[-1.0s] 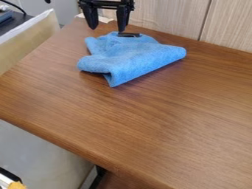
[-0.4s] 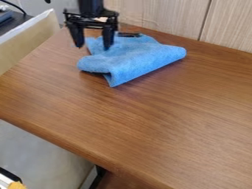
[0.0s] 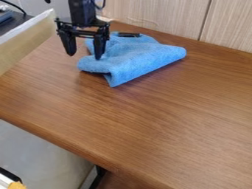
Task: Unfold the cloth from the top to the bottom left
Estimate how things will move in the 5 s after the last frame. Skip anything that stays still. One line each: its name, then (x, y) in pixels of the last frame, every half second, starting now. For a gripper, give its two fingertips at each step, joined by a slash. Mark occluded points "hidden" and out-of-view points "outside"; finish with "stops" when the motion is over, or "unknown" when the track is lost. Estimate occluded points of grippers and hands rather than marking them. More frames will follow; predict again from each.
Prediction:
blue cloth: (129, 56) (129, 57) (129, 57) (131, 58) (133, 61) (135, 66) (139, 73) (137, 71) (136, 70) (137, 70) (143, 78)
black robot gripper: (72, 56)/(98, 60) (78, 65)/(95, 68) (84, 67)/(92, 70) (91, 59)/(98, 62) (119, 55)/(126, 58) (152, 79)/(158, 83) (168, 112)/(174, 118) (161, 106)/(176, 119) (155, 101)/(178, 120) (155, 87)/(184, 107) (160, 60)/(193, 81)

